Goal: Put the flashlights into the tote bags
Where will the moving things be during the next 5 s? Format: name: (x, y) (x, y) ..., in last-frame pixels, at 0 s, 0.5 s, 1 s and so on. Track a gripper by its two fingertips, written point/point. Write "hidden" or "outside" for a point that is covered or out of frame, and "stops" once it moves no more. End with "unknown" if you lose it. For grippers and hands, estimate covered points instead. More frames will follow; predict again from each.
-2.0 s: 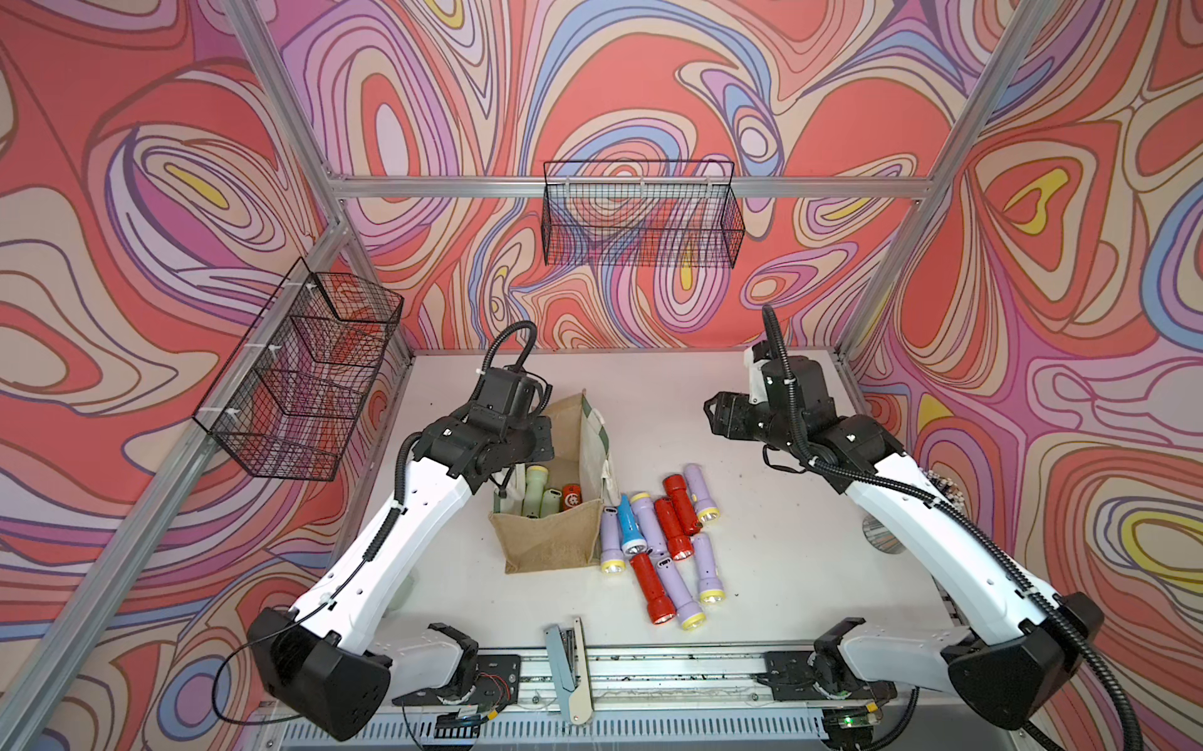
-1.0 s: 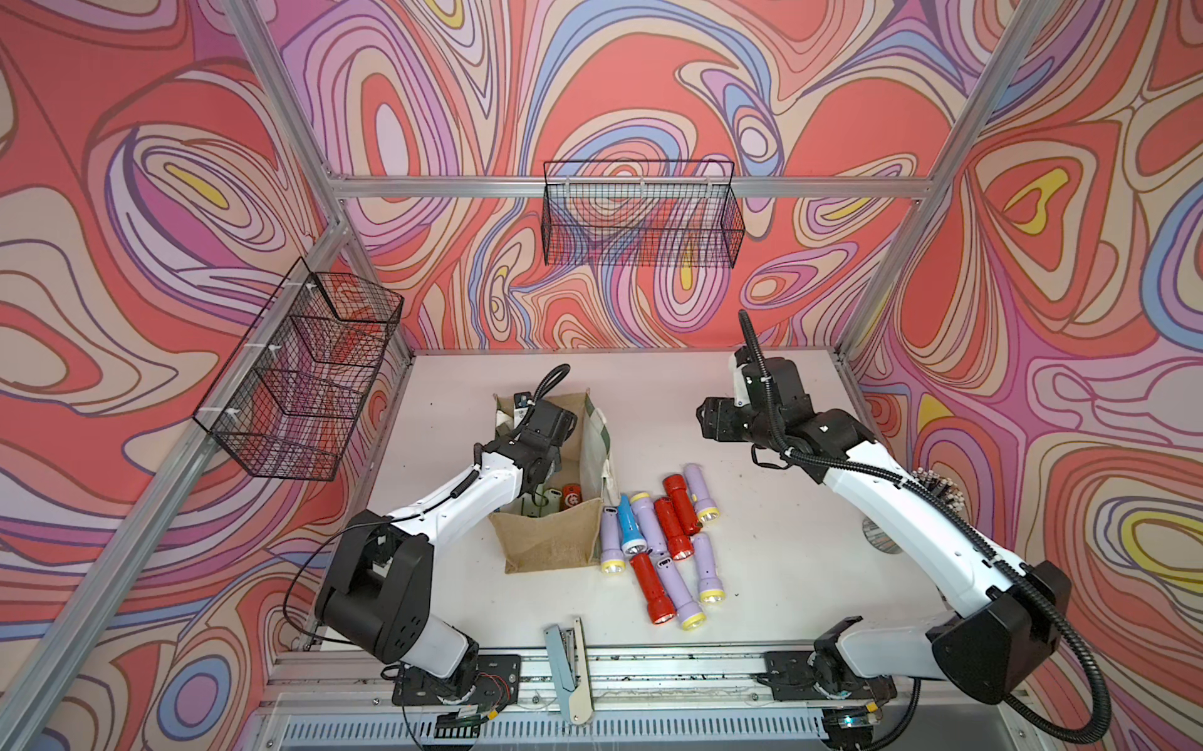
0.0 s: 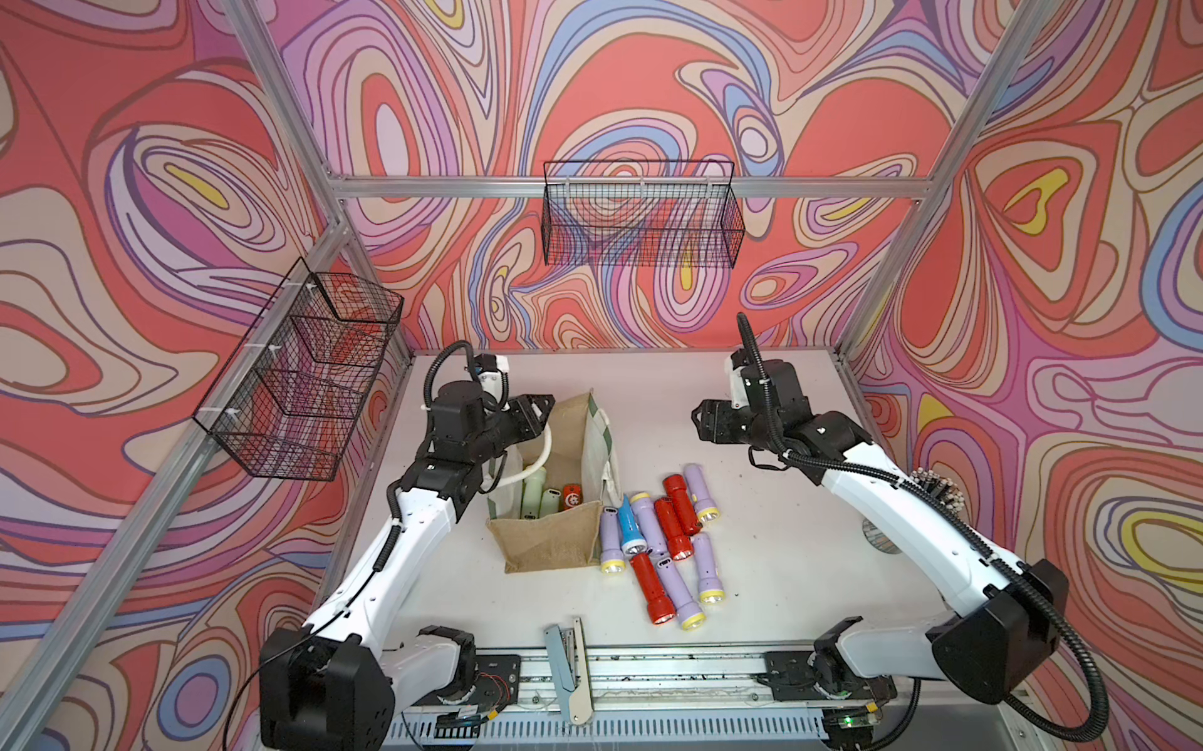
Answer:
robot's left gripper: (543, 401)/(551, 398) (516, 397)/(524, 387) (512, 404)/(516, 392) (512, 403)/(515, 391) (501, 415)/(511, 401) (447, 427)/(470, 414) (441, 448)/(458, 439) (445, 451)/(464, 440) (457, 468)/(476, 455) (477, 461)/(493, 452) (495, 447)/(499, 445)
robot's right gripper: (693, 415)/(728, 415) (683, 420)/(716, 421) (633, 411)/(649, 411) (528, 465)/(537, 462) (491, 458)/(499, 456) (463, 455)/(471, 453) (449, 477)/(458, 474) (473, 455)/(487, 448) (600, 397)/(617, 394) (677, 432)/(701, 432) (699, 455)/(726, 456)

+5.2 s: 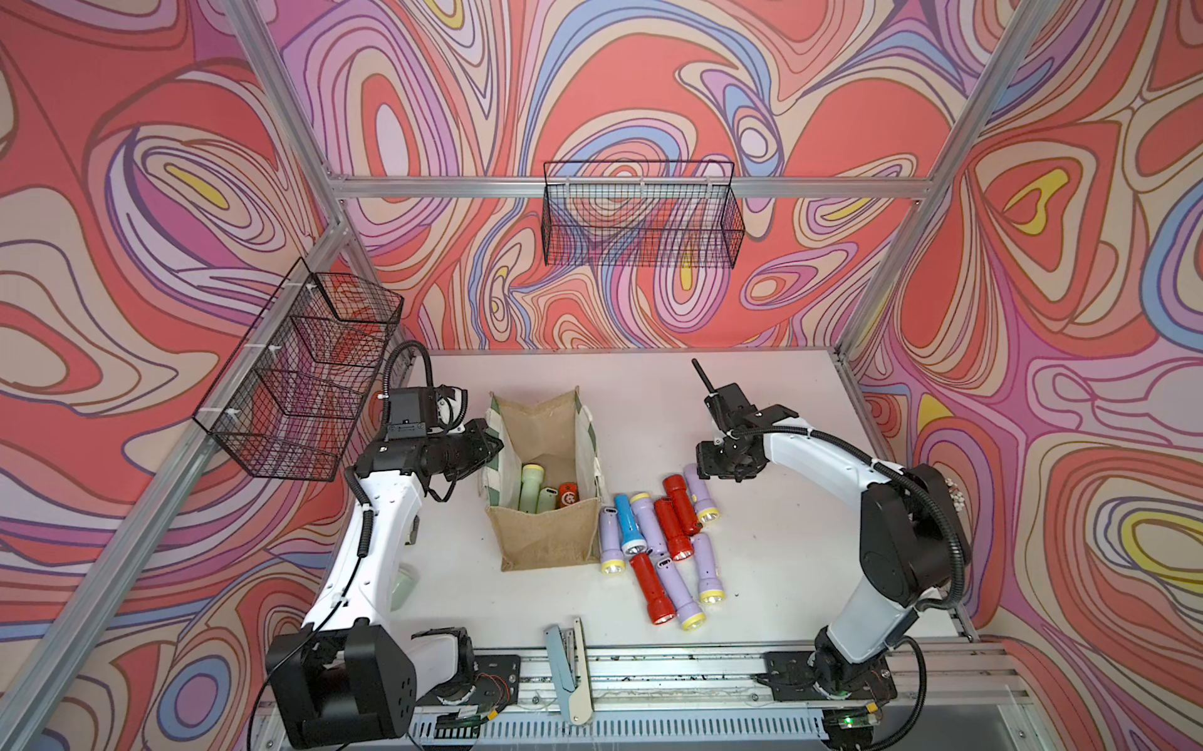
purple flashlight: (699, 492) (699, 492) (703, 492) (700, 457) (697, 423) (694, 389) (568, 405) (548, 458) hidden (562, 479) (562, 479)
robot's right gripper: (699, 472)/(726, 472) (693, 486)/(718, 486) (691, 488)/(715, 489) (693, 484)/(709, 485) (697, 473)/(711, 474) (681, 371)/(696, 373) (549, 381)/(562, 379) (518, 460)/(530, 456) (556, 488)/(570, 484) (554, 480)/(578, 470) (542, 468)/(568, 456)

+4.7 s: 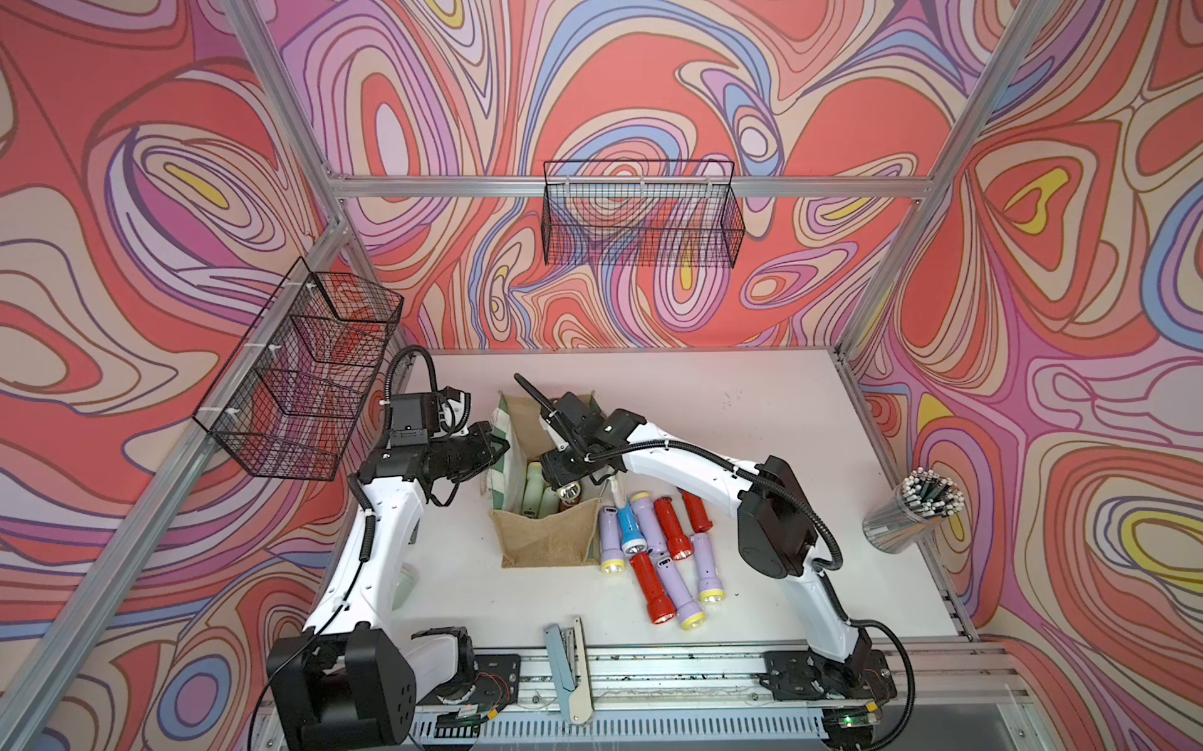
red flashlight: (694, 501) (694, 501) (694, 501) (694, 501) (694, 501) (694, 501) (697, 501) (701, 483) (690, 401) (625, 380) (552, 429)
robot's right gripper: (545, 476)/(571, 464) (550, 436)/(577, 424) (643, 394)/(672, 390) (694, 459)/(724, 458) (696, 511)/(722, 510) (688, 517)/(712, 515) (689, 511)/(703, 509) (696, 509)/(710, 508) (690, 398)/(706, 397) (602, 386)/(616, 384) (529, 446)/(542, 444)

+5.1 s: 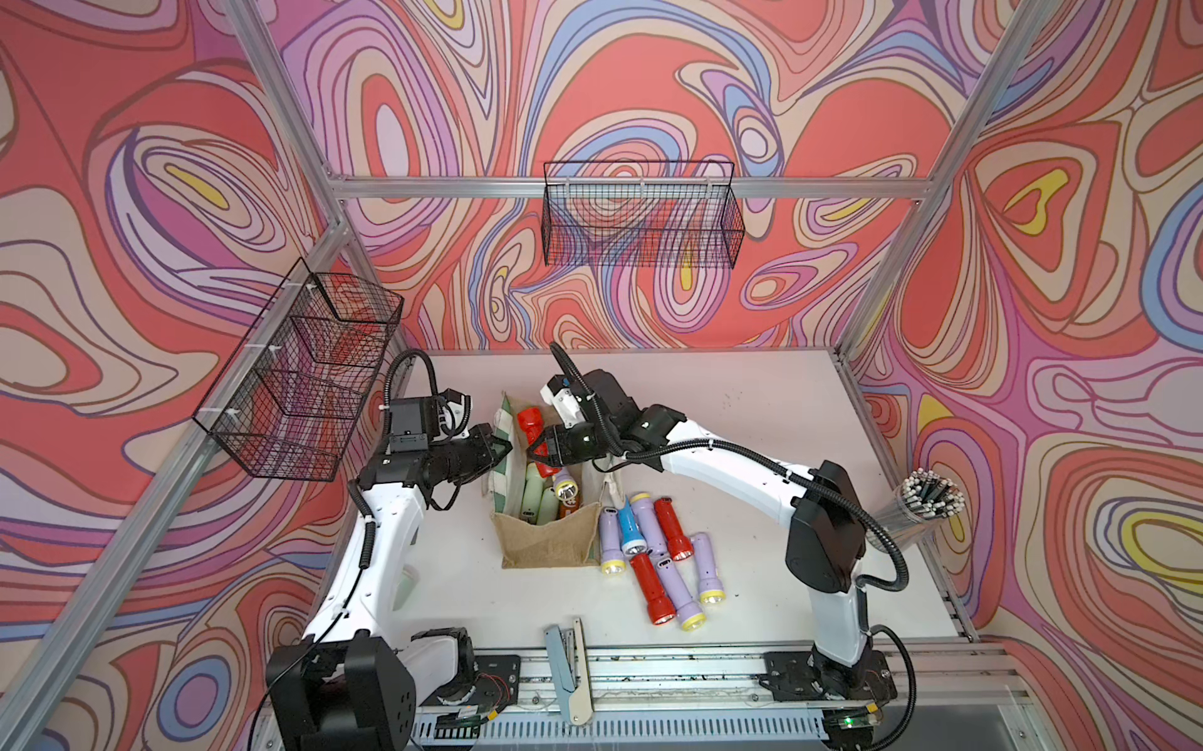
red flashlight: (538, 439) (556, 481) stops
robot's right gripper: (528, 453)/(541, 451) (546, 491)/(560, 489) (560, 495)/(574, 492) (556, 489)/(581, 480) (538, 465)/(565, 451) (576, 433)/(607, 414) (682, 435)/(716, 435) (708, 505)/(739, 507) (702, 538)/(727, 542) (697, 555)/(720, 555) (700, 559)/(722, 559)

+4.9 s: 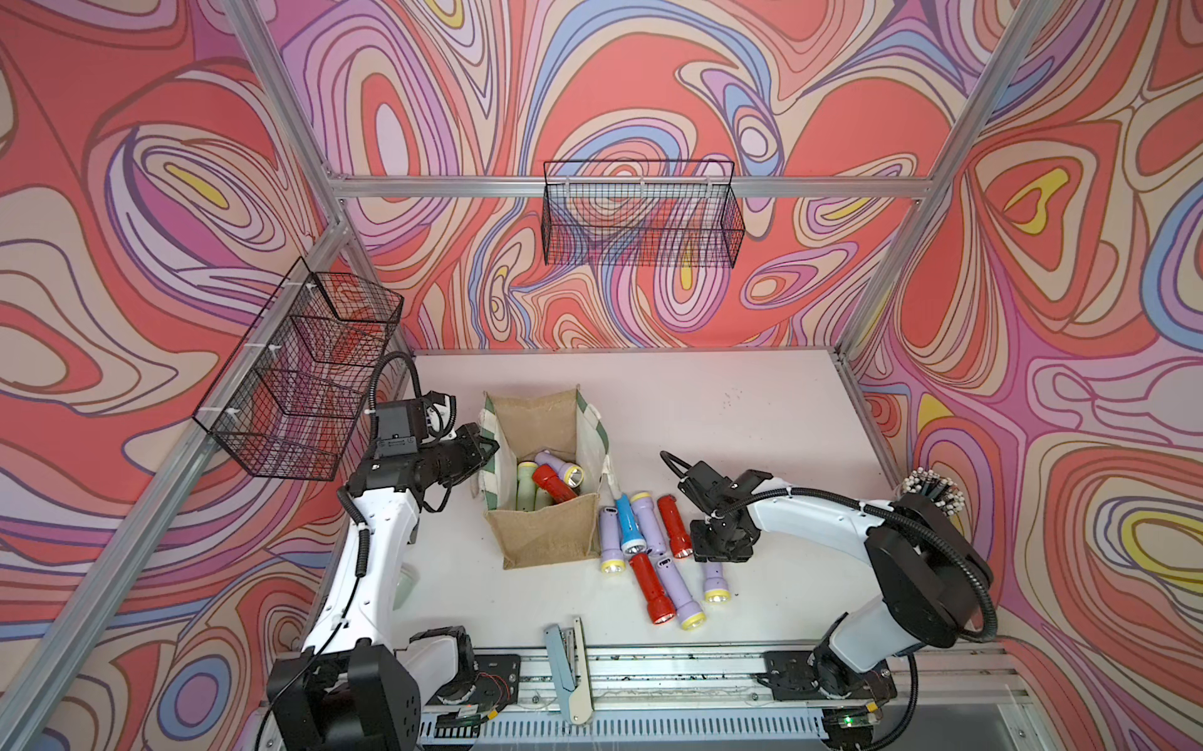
purple flashlight: (712, 567) (716, 567) (668, 483) (620, 398) (548, 423) (529, 473) (534, 490) stops
robot's right gripper: (699, 558)/(721, 558) (706, 557)/(722, 557) (711, 480)/(728, 478) (623, 365)/(641, 361) (528, 403)/(541, 401) (508, 465)/(520, 464) (525, 482)/(538, 481) (526, 471)/(548, 467) (552, 422)/(578, 414) (635, 417)/(664, 409) (672, 457)/(702, 454)

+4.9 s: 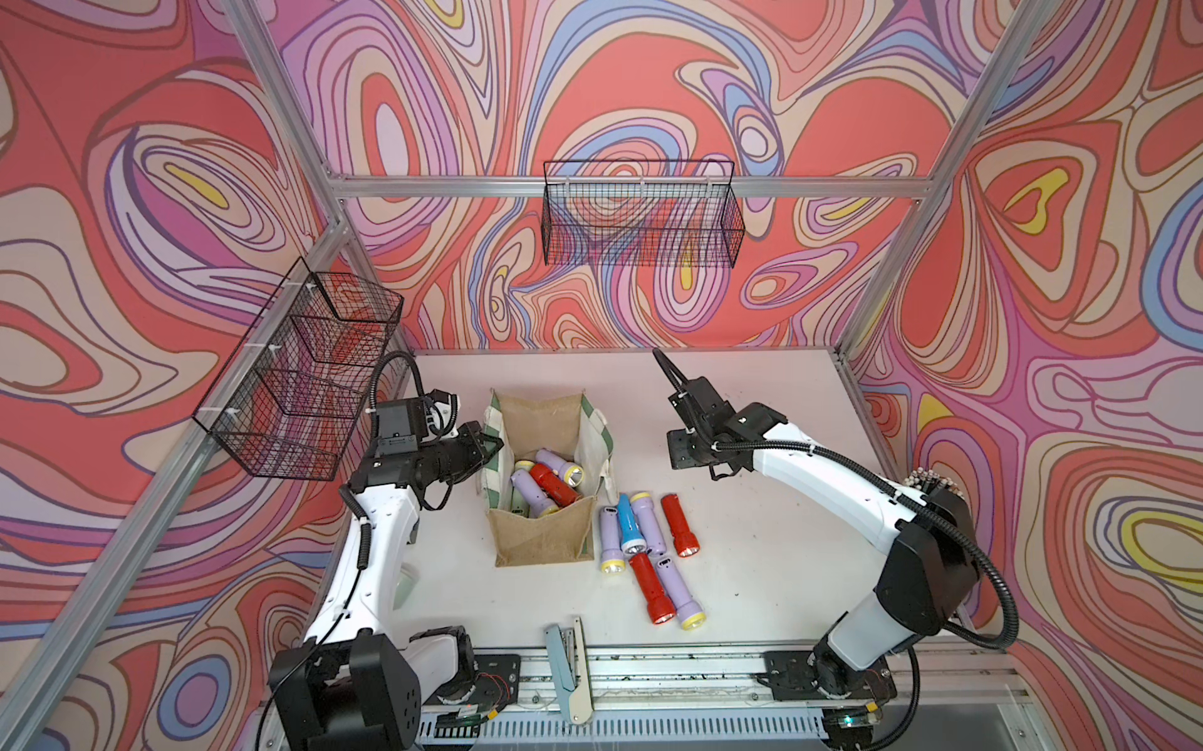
red flashlight: (679, 524) (679, 524) (679, 524) (683, 523) (684, 497) (677, 434) (622, 405) (549, 440) (540, 477) stops
robot's right gripper: (673, 452)/(703, 448) (669, 495)/(700, 492) (666, 511)/(695, 509) (670, 517)/(690, 514) (686, 508)/(700, 504) (676, 434)/(691, 429) (607, 381)/(622, 377) (521, 428)/(532, 424) (519, 461)/(531, 458) (534, 464)/(548, 462) (535, 462)/(556, 457)

